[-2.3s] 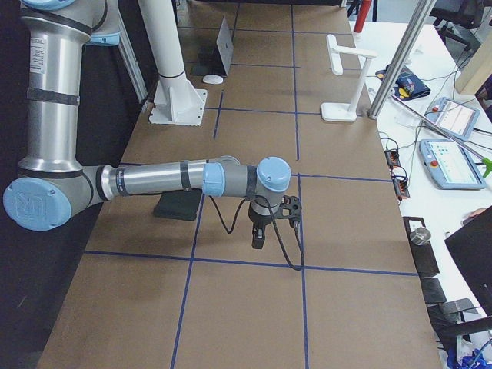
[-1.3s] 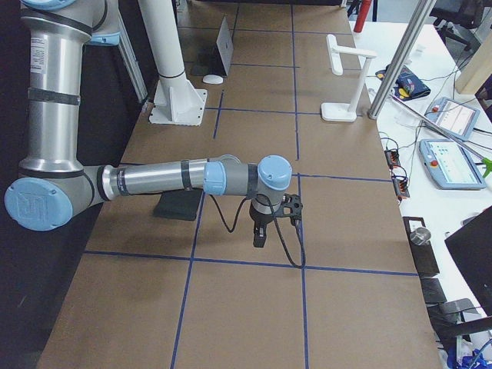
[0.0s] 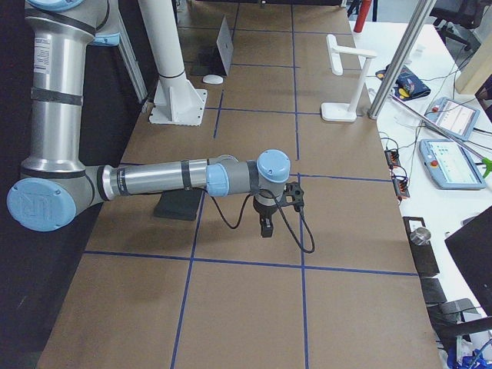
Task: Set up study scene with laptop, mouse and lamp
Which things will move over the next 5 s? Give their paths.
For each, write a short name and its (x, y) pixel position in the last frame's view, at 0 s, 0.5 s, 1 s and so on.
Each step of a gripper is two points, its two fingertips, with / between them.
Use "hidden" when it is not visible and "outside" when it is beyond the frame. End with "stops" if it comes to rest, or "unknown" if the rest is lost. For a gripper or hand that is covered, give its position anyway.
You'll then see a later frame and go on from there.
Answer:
grey laptop: (215, 53) (215, 53) (215, 53) (215, 53) (215, 53) (215, 53) (215, 53) (215, 53) (223, 51) (236, 47) (248, 43)
robot's left gripper: (259, 4)/(262, 8) (239, 5)/(246, 11) (230, 15)/(240, 22) (227, 18)/(239, 24) (223, 23)/(236, 28) (218, 23)/(231, 28) (216, 24)/(230, 30) (217, 26)/(229, 31) (221, 31)/(226, 33) (231, 24)/(232, 24) (257, 15)/(258, 15)

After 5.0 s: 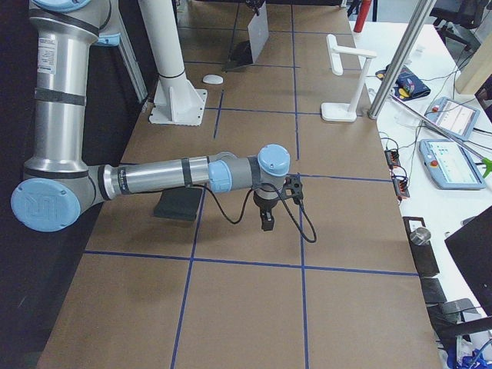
grey laptop: (249, 42) (270, 64) (277, 80) (277, 94) (278, 99) stops
robot's left gripper: (259, 16)/(260, 16) (287, 36)/(288, 36) (286, 59)/(287, 58) (290, 67)/(291, 67) (293, 69)/(294, 69) (288, 66)/(302, 61) (283, 53)/(300, 47) (284, 47)/(300, 42) (284, 46)/(301, 42) (285, 45)/(302, 41) (288, 43)/(305, 38)
robot's right gripper: (260, 204)/(265, 227) (260, 203)/(266, 226) (260, 203)/(266, 226) (260, 203)/(265, 226) (260, 204)/(265, 227) (258, 199)/(263, 222) (252, 184)/(252, 205) (223, 186)/(217, 206) (200, 198)/(194, 216) (191, 207)/(187, 218) (189, 216)/(188, 216)

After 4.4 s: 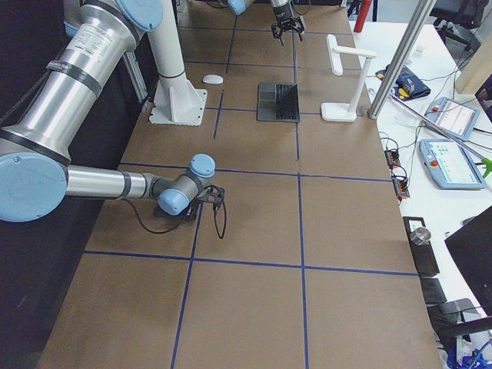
black mouse pad: (178, 203) (182, 198) (186, 193) (203, 181) (246, 157) (274, 143) (293, 132) (297, 129) (301, 125) (302, 128) (300, 134)
robot's right gripper: (193, 204)/(188, 219) (189, 215)/(188, 217) (191, 212)/(191, 212) (216, 185)/(216, 186) (256, 141)/(256, 141) (288, 109)/(287, 109) (307, 137)/(307, 138) (313, 152)/(313, 153) (317, 129)/(317, 129) (308, 104)/(308, 104) (309, 128)/(309, 128)

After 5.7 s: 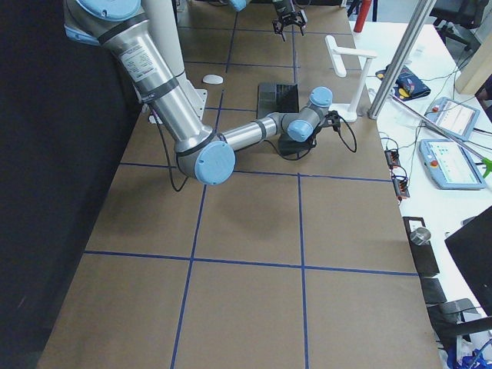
white mouse: (213, 79) (213, 79) (213, 79) (213, 79) (213, 79) (213, 79) (213, 79) (213, 79) (214, 79) (220, 77) (235, 94)
robot's left gripper: (287, 41)/(303, 35) (286, 40)/(303, 35) (283, 41)/(300, 37) (250, 49)/(262, 51) (223, 56)/(227, 64) (215, 63)/(213, 72) (214, 68)/(211, 78) (214, 75)/(210, 84) (212, 78)/(209, 84) (218, 76)/(216, 81) (230, 88)/(227, 92)
robot's right gripper: (308, 142)/(308, 142) (313, 137)/(314, 145) (321, 130)/(322, 147) (326, 145)/(325, 164) (324, 151)/(322, 171) (317, 154)/(315, 175) (308, 161)/(306, 182) (306, 162)/(304, 183) (305, 163)/(303, 184) (304, 161)/(302, 182) (303, 159)/(301, 180)

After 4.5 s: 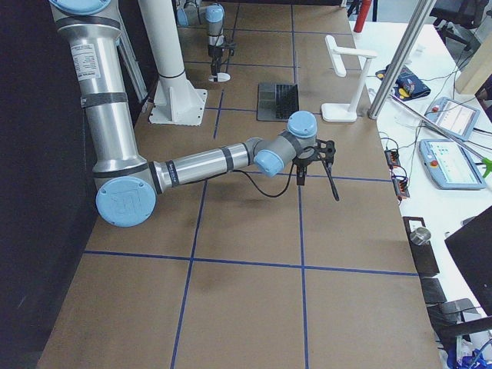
white mouse: (220, 77) (235, 95) (246, 108) hidden hidden hidden hidden hidden hidden hidden hidden
robot's left gripper: (218, 76)/(216, 81) (231, 89)/(228, 93) (255, 118)/(251, 123) (282, 132)/(279, 139) (297, 131)/(295, 138) (301, 127)/(298, 137) (299, 127)/(297, 137) (288, 118)/(287, 128) (268, 91)/(266, 99) (255, 63)/(253, 69) (255, 39)/(250, 45)
robot's right gripper: (304, 161)/(302, 182) (303, 159)/(301, 180) (302, 158)/(300, 179) (300, 159)/(299, 181) (298, 160)/(297, 181) (297, 158)/(296, 179) (297, 158)/(296, 179) (297, 158)/(296, 179) (297, 159)/(295, 180) (295, 163)/(293, 184) (291, 180)/(288, 203)

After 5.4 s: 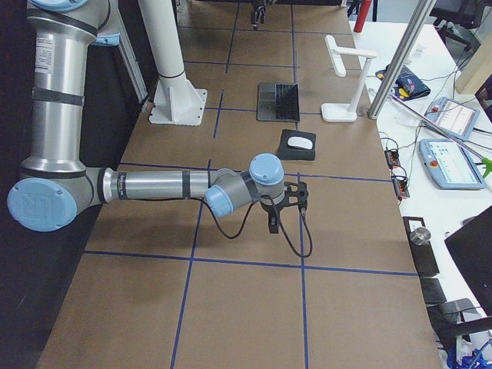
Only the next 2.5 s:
robot's left gripper: (263, 22)/(257, 29) (278, 4)/(271, 10) outside outside/(270, 0) stops
robot's right gripper: (276, 205)/(276, 229) (262, 222)/(264, 248) (253, 217)/(255, 244) (243, 221)/(246, 247) (237, 233)/(241, 259) (235, 229)/(238, 255)

